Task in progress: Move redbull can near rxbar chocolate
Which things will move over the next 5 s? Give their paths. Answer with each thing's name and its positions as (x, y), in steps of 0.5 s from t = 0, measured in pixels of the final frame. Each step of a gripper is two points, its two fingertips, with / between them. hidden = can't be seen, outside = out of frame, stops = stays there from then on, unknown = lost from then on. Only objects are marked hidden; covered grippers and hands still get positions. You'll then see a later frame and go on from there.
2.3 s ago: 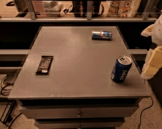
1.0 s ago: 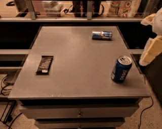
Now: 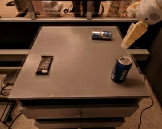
robot gripper: (123, 47)/(127, 10) (119, 47)/(124, 12) (110, 45)/(116, 15) (102, 44)/(109, 19) (99, 43)/(107, 21) (99, 42)/(108, 22) (97, 42)/(107, 23) (95, 42)/(106, 24) (94, 42)/(105, 25) (94, 43)/(104, 27) (95, 41)/(102, 29)

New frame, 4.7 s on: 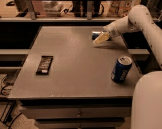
blue and silver Red Bull can: (102, 35) (101, 36) (99, 37) (98, 38) (97, 38) (93, 36) (89, 33) (88, 33) (84, 34) (78, 37) (73, 41)
robot gripper: (94, 43)/(104, 27) (95, 39)/(101, 30) (95, 38)/(98, 33) (94, 39)/(97, 34) (93, 39)/(96, 34) (90, 37)/(91, 32) (86, 34)/(87, 29) (84, 35)/(86, 29) (81, 36)/(82, 30) (74, 39)/(76, 33) (69, 43)/(70, 37)

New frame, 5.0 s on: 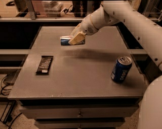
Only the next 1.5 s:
blue and silver Red Bull can: (73, 41) (67, 45) (63, 48) (61, 49)
robot gripper: (69, 43)/(70, 37) (64, 48)/(65, 41) (60, 50)/(61, 43) (57, 51)/(59, 45)

